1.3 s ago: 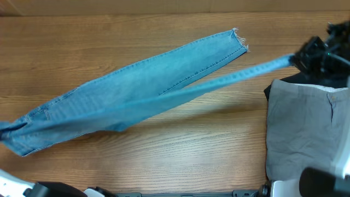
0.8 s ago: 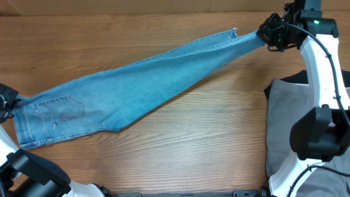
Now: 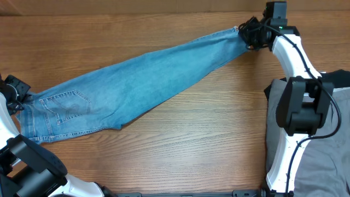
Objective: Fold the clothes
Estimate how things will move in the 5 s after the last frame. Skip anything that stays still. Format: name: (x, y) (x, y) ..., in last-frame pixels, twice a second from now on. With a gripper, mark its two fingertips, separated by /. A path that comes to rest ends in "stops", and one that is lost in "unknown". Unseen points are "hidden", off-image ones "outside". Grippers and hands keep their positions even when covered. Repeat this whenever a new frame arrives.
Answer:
blue jeans: (126, 91) (126, 91) (125, 90) (134, 89) (179, 85) (183, 85) (184, 85) (184, 86) (182, 86) (172, 91) (166, 93)
robot's left gripper: (22, 98)/(22, 98) (19, 102)/(28, 90) (21, 103)/(34, 84) (27, 107)/(41, 90) (36, 109)/(51, 93) (70, 96)/(84, 87) (68, 67)/(89, 62) (89, 75)/(97, 73) (87, 80)/(87, 80) (75, 100)/(76, 99) (64, 110)/(72, 105)
robot's right gripper: (240, 34)/(240, 34) (234, 35)/(248, 51) (238, 41)/(251, 50) (242, 49)/(242, 49) (298, 38)/(298, 38) (296, 55)/(302, 62) (265, 62)/(272, 68) (239, 64)/(247, 69) (246, 76)/(254, 81) (238, 93)/(246, 98) (238, 99)/(246, 104)

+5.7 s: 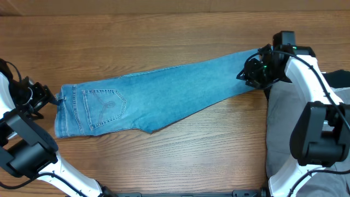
robot's left gripper: (44, 117)/(59, 104) (67, 128)/(68, 127) (45, 137)/(49, 131) (58, 97)/(58, 97) (66, 114)/(67, 114) (39, 108)/(52, 96) (64, 106)/(68, 101) (73, 101)/(73, 101) (34, 101)/(39, 95) (58, 108)/(68, 97) (65, 107)/(70, 101)
robot's right gripper: (236, 78)/(245, 83) (222, 89)/(227, 92) (223, 89)/(227, 92) stops

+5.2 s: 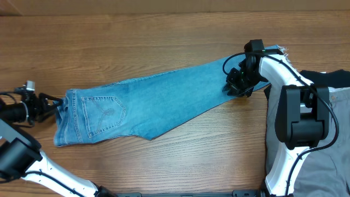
robot's left gripper: (58, 108)/(63, 101) (53, 98)/(63, 91) (63, 106)/(72, 99) (75, 105)/(79, 102) (69, 104)/(69, 104) (48, 112)/(56, 105) (61, 125)/(70, 115) (69, 115)/(70, 115) (58, 118)/(59, 111) (59, 125)/(67, 112) (64, 121)/(71, 110)

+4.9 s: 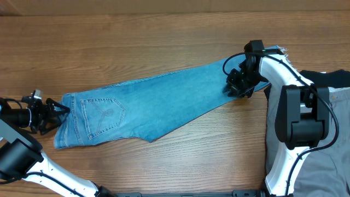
blue jeans: (159, 101) (159, 101) (159, 101) (157, 103) (153, 106) (150, 107) (151, 109) (152, 110) stops
robot's left gripper: (63, 122)/(70, 110) (64, 122)/(69, 114) (57, 129)/(65, 112) (72, 123)/(73, 122) (56, 130)/(56, 128) (58, 127)/(58, 126) (54, 132)/(54, 131) (50, 134)/(50, 133) (35, 141)/(35, 139) (34, 133)/(35, 126) (48, 126)/(54, 117)
robot's right gripper: (224, 92)/(229, 95) (224, 92)/(229, 95) (224, 93)/(229, 96) (224, 92)/(229, 96) (224, 93)/(228, 96) (225, 94)/(225, 94) (228, 96)/(228, 96) stops

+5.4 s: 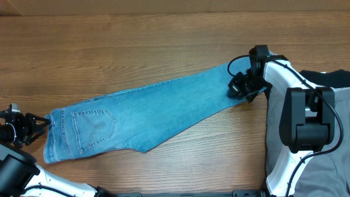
blue jeans: (153, 111) (153, 111) (153, 111) (153, 111) (152, 111) (152, 111) (152, 112) (152, 112) (154, 113) (157, 116) (157, 117)
robot's left gripper: (45, 130)/(50, 121) (51, 129)/(55, 123) (52, 130)/(55, 124) (48, 134)/(53, 119) (47, 135)/(52, 121) (55, 130)/(56, 127) (40, 130)/(40, 129) (34, 133)/(34, 127) (43, 106)/(43, 106) (56, 120)/(56, 120) (46, 116)/(50, 111)
robot's right gripper: (230, 98)/(230, 98) (230, 98)/(230, 98) (230, 98)/(230, 98) (230, 98)/(230, 98) (230, 98)/(230, 98) (230, 98)/(230, 98) (230, 98)/(230, 98) (230, 98)/(230, 98) (232, 101)/(233, 102) stops

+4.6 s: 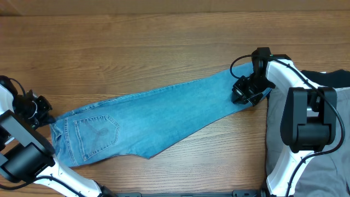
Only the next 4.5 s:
blue jeans: (157, 117) (157, 117) (158, 118) (158, 118) (159, 118) (157, 116) (153, 110) (149, 107) (144, 109) (140, 111)
robot's left gripper: (54, 121)/(54, 121) (50, 112)/(54, 107) (67, 124)/(67, 124) (37, 120)/(37, 120) (29, 102)/(33, 99) (68, 115)/(72, 112) (83, 134)/(83, 134) (60, 111)/(61, 110) (57, 114)/(61, 111) (54, 130)/(55, 129)
robot's right gripper: (234, 103)/(235, 103) (234, 102)/(235, 103) (234, 102)/(235, 103) (234, 102)/(235, 103) (240, 99)/(243, 101) (259, 73)/(266, 79) (260, 75)/(267, 81) (257, 71)/(268, 81) (261, 84)/(272, 95) (259, 80)/(268, 92)

